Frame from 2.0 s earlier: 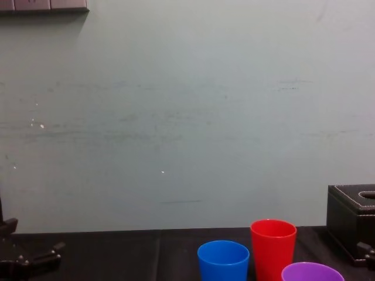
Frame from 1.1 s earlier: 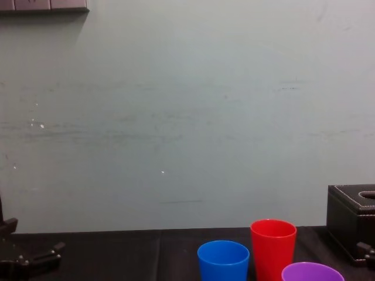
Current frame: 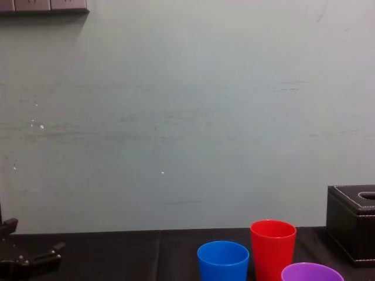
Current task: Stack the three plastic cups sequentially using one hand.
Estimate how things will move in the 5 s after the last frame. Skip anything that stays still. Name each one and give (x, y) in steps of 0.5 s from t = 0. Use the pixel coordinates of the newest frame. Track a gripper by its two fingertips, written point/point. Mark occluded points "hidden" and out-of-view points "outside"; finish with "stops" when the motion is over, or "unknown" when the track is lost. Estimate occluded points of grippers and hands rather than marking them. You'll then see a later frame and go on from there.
purple plastic cup: (312, 275) (312, 275) (312, 275) (312, 275) (312, 274) (306, 260) (295, 226) (286, 199) (279, 200) (275, 209) (274, 219)
right gripper: outside outside outside outside (282, 279)/(320, 264) (277, 261)/(315, 242) (267, 208)/(306, 196) (260, 181)/(297, 173) (254, 181)/(288, 173) (252, 190)/(285, 182) (251, 202)/(284, 193)

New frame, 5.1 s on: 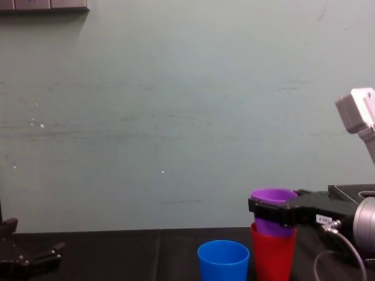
purple plastic cup: (274, 221) (274, 232) (274, 242) stops
right gripper: (251, 204)/(284, 195) (249, 210)/(283, 199) (248, 215)/(284, 201) (258, 210)/(297, 195) (279, 235)/(319, 217) (275, 280)/(317, 260) (231, 280)/(273, 262) (205, 276)/(244, 253) (194, 268)/(235, 246) (193, 265)/(233, 244) (195, 256)/(232, 237)

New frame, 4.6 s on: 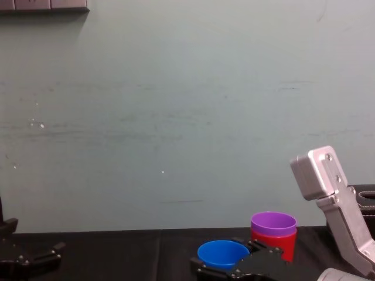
blue plastic cup: (223, 266) (224, 260) (226, 246) (237, 203) (258, 173) (265, 179) (273, 186) (274, 197) (273, 210) (273, 221) (272, 226)
right gripper: (193, 265)/(233, 244) (195, 254)/(232, 235) (199, 234)/(233, 218) (212, 182)/(244, 171) (234, 152)/(265, 144) (242, 159)/(272, 151) (250, 167)/(279, 158) (251, 179)/(280, 169) (250, 193)/(279, 182) (249, 205)/(277, 193) (248, 211)/(277, 198)

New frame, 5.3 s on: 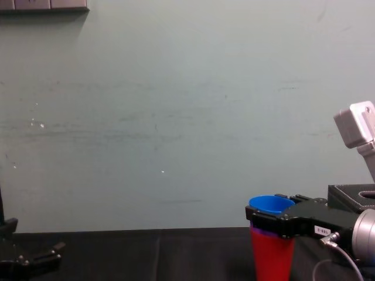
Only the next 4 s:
blue plastic cup: (272, 228) (273, 235) stops
right gripper: (248, 212)/(277, 200) (245, 214)/(281, 198) (247, 211)/(285, 196) (274, 230)/(315, 211) (301, 260)/(349, 239) (307, 276)/(358, 258) (308, 280)/(359, 264) stops

